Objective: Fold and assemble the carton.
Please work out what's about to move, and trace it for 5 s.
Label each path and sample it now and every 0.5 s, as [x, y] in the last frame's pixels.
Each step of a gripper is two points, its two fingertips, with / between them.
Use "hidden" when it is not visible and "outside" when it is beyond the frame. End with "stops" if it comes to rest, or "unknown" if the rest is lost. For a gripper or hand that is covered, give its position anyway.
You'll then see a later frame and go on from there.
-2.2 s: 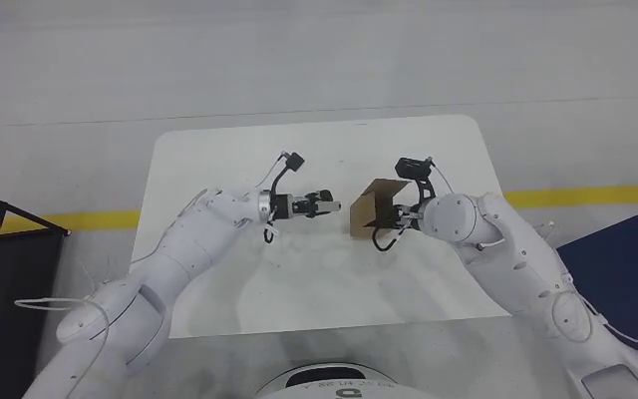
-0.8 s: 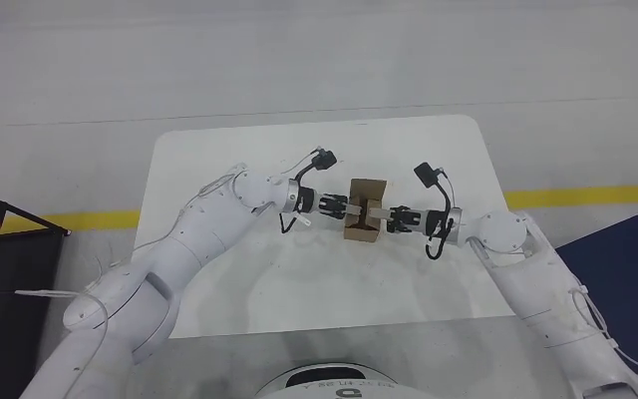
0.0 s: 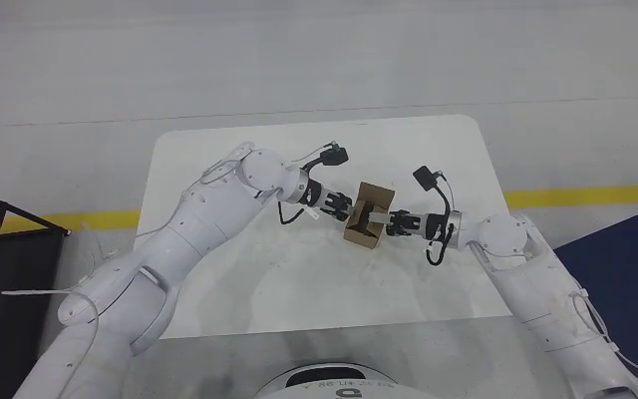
brown cardboard carton: [368, 215] [367, 215] [364, 214] [362, 210] [361, 208] [359, 208] [357, 209] [356, 209] stops
robot's left gripper: [355, 213]/[359, 214] [336, 215]/[366, 223] [347, 222]/[362, 227] [344, 210]/[372, 218] [317, 196]/[345, 200] [313, 202]/[343, 206] [319, 202]/[348, 208] [332, 209]/[352, 213] [342, 205]/[342, 205] [333, 201]/[350, 202] [292, 184]/[326, 179]
robot's right gripper: [370, 215]/[386, 222] [367, 216]/[383, 222] [363, 219]/[379, 224] [361, 215]/[378, 220] [362, 210]/[378, 217] [368, 205]/[376, 214] [367, 205]/[374, 214] [367, 208]/[374, 216] [368, 211]/[375, 218] [368, 201]/[381, 207] [352, 230]/[377, 209]

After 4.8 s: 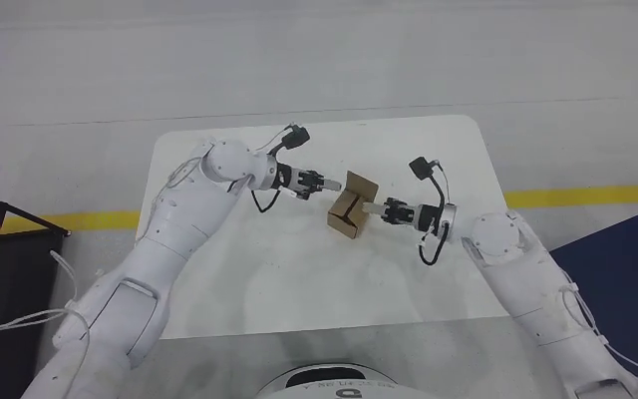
robot's left gripper: [312, 189]/[343, 186] [303, 179]/[337, 174] [318, 170]/[354, 159] [330, 185]/[366, 182] [334, 199]/[361, 199] [333, 200]/[362, 201] [335, 202]/[363, 204] [337, 202]/[364, 204] [339, 203]/[364, 206] [332, 199]/[366, 202] [319, 182]/[353, 180]
robot's right gripper: [364, 206]/[381, 207] [344, 236]/[376, 212] [342, 242]/[375, 215] [344, 240]/[374, 218] [362, 217]/[390, 203] [384, 228]/[411, 208] [367, 229]/[397, 211] [365, 225]/[391, 210] [361, 226]/[384, 212] [361, 223]/[374, 214] [346, 232]/[356, 224]

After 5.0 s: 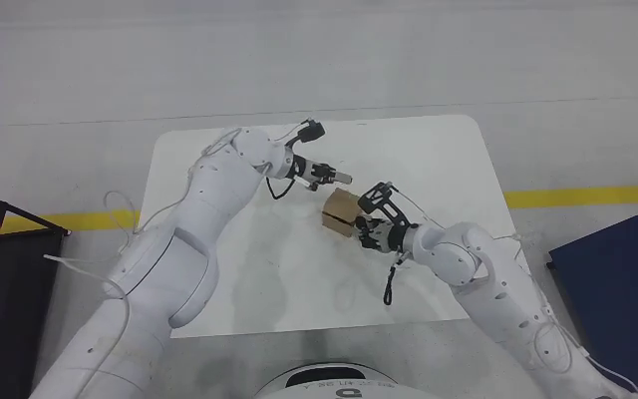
robot's left gripper: [319, 182]/[353, 180] [301, 160]/[322, 151] [305, 181]/[327, 172] [302, 189]/[324, 182] [300, 190]/[322, 183] [300, 190]/[320, 182] [319, 188]/[333, 178] [329, 186]/[342, 174] [323, 182]/[327, 167] [323, 177]/[320, 163] [307, 188]/[296, 174]
robot's right gripper: [346, 232]/[356, 224] [314, 238]/[325, 225] [330, 221]/[345, 202] [327, 219]/[351, 192] [333, 210]/[350, 192] [331, 204]/[346, 187] [328, 213]/[357, 180] [334, 204]/[355, 182] [348, 187]/[348, 186] [331, 202]/[351, 185] [356, 189]/[390, 174]

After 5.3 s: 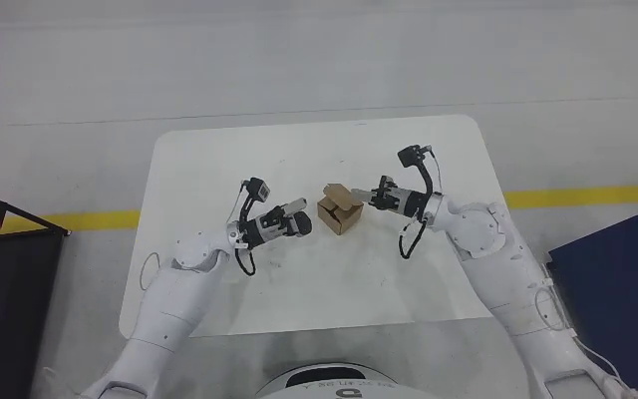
brown cardboard carton: [340, 209] [340, 208] [341, 206] [343, 203] [343, 203] [351, 199] [355, 197] [353, 198] [351, 200] [347, 200] [346, 202]
robot's left gripper: [311, 220]/[303, 201] [319, 205]/[320, 187] [321, 197]/[325, 179] [324, 183]/[328, 165] [325, 187]/[326, 168] [333, 187]/[333, 168] [324, 185]/[325, 169] [319, 201]/[330, 184] [311, 200]/[329, 185] [315, 201]/[328, 191] [318, 201]/[331, 190]
robot's right gripper: [351, 194]/[375, 183] [347, 201]/[364, 191] [347, 217]/[358, 204] [359, 225]/[370, 208] [341, 229]/[352, 215] [361, 206]/[377, 196] [365, 180]/[381, 183] [352, 185]/[372, 185] [352, 187]/[369, 187] [349, 188]/[363, 187] [349, 189]/[363, 187]

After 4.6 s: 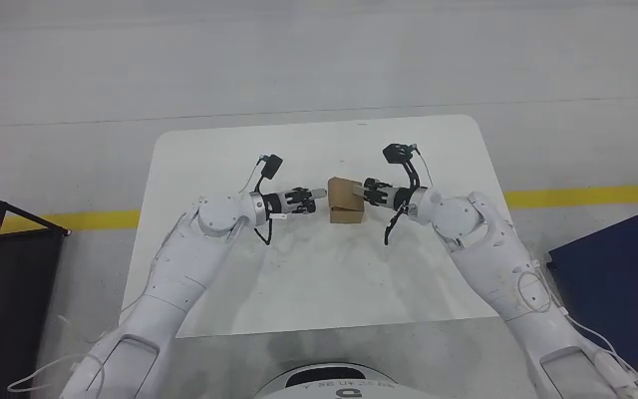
brown cardboard carton: [346, 200] [346, 202] [346, 203] [345, 203] [345, 203] [346, 203] [346, 205] [345, 206] [340, 207] [319, 213] [313, 214]
robot's left gripper: [316, 200]/[329, 190] [318, 201]/[331, 191] [320, 200]/[333, 189] [320, 201]/[333, 191] [319, 198]/[334, 188] [320, 207]/[340, 198] [310, 209]/[341, 201] [292, 175]/[298, 165] [293, 191]/[293, 181] [298, 193]/[300, 181] [290, 195]/[289, 180]
robot's right gripper: [349, 188]/[364, 187] [349, 189]/[363, 187] [349, 191]/[362, 189] [350, 193]/[362, 191] [350, 192]/[362, 190] [351, 191]/[363, 189] [354, 178]/[367, 176] [355, 182]/[356, 182] [351, 200]/[351, 200] [340, 208]/[340, 208] [359, 197]/[359, 197]

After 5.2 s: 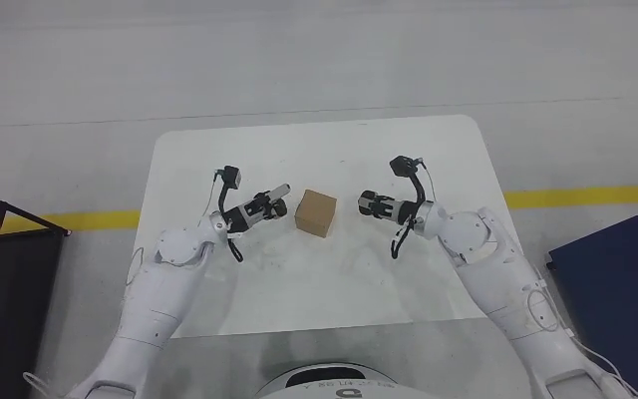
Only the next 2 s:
brown cardboard carton: [316, 213] [332, 214] [341, 212] [342, 206] [342, 201]
robot's left gripper: [285, 202]/[288, 186] [321, 201]/[325, 181] [323, 200]/[329, 180] [322, 198]/[328, 179] [307, 182]/[302, 164]
robot's right gripper: [357, 199]/[357, 199] [362, 199]/[362, 199] [357, 238]/[357, 238] [348, 223]/[348, 223] [372, 182]/[373, 182]

